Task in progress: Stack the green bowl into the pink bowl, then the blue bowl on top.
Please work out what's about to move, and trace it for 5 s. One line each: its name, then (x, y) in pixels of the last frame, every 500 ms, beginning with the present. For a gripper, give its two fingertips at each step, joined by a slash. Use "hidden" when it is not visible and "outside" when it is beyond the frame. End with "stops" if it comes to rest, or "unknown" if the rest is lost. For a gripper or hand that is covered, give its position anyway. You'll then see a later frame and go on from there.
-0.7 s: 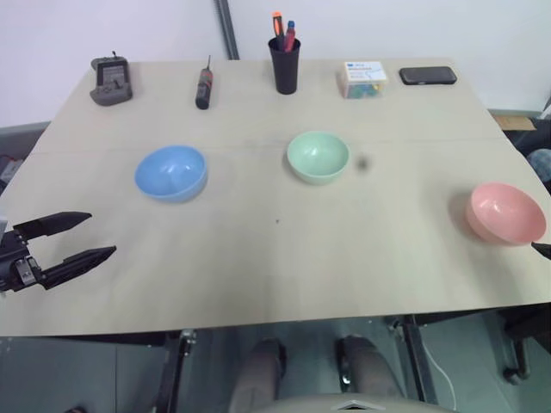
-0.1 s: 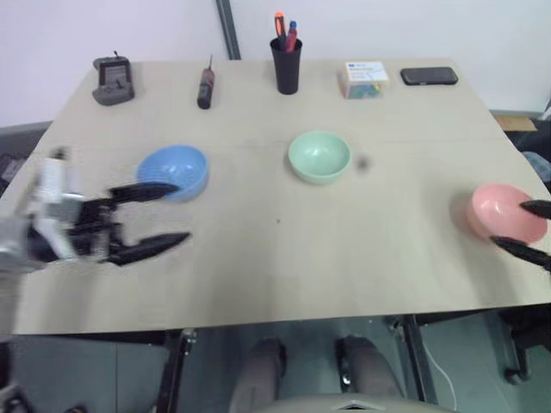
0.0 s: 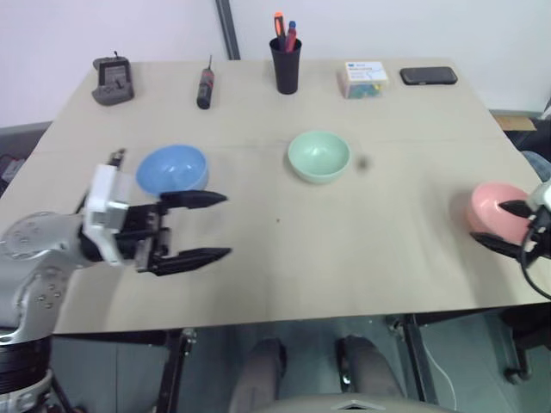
pink bowl: (506, 214) (452, 201) (380, 197) (329, 204) (321, 205) (318, 204) (315, 202) (312, 201) (307, 204) (294, 205) (280, 210)
green bowl: (319, 157) (316, 157) (317, 156) (317, 154) (312, 152) (308, 151) (303, 144) (298, 137) (300, 139) (302, 136) (314, 117)
blue bowl: (172, 174) (169, 174) (169, 174) (171, 173) (166, 175) (160, 176) stops
left gripper: (228, 199)/(232, 250) (246, 194)/(253, 246) (251, 190)/(262, 240) (237, 187)/(255, 231) (231, 182)/(252, 222) (222, 183)/(246, 223) (216, 184)/(243, 223) (217, 179)/(245, 218) (219, 178)/(246, 214) (207, 186)/(238, 223) (202, 186)/(235, 222)
right gripper: (498, 205)/(470, 234) (444, 209)/(423, 225) (370, 217)/(358, 225) (324, 203)/(314, 231) (348, 148)/(338, 188) (339, 131)/(342, 168) (335, 133)/(341, 157) (348, 128)/(350, 143) (329, 136)/(335, 170) (313, 141)/(322, 167) (321, 148)/(325, 154)

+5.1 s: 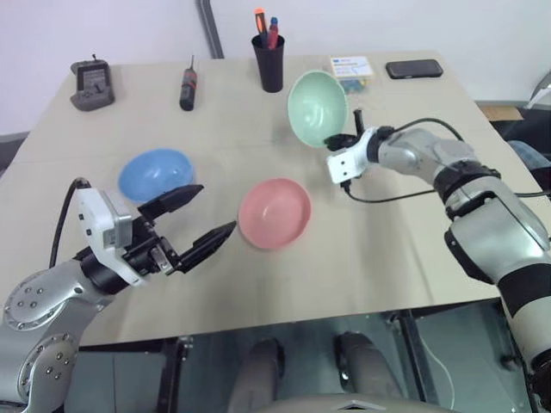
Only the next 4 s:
pink bowl: (275, 213) (288, 209) (291, 207) stops
green bowl: (318, 108) (296, 128) (294, 179) (289, 202) stops
blue bowl: (157, 176) (164, 175) (166, 174) (169, 173) (168, 172) (173, 169) (260, 167) (287, 182) (293, 198)
left gripper: (204, 187)/(237, 222) (175, 198)/(203, 231) (167, 206)/(187, 248) (138, 206)/(168, 230) (155, 187)/(180, 207) (189, 183)/(199, 196) (265, 192)/(271, 201) (253, 194)/(266, 216) (201, 209)/(226, 242)
right gripper: (324, 141)/(327, 147) (313, 168)/(310, 176) (317, 171)/(319, 209) (346, 152)/(340, 202) (362, 136)/(347, 187) (367, 138)/(348, 189) (389, 150)/(366, 197) (395, 174)/(374, 216) (415, 203)/(397, 242)

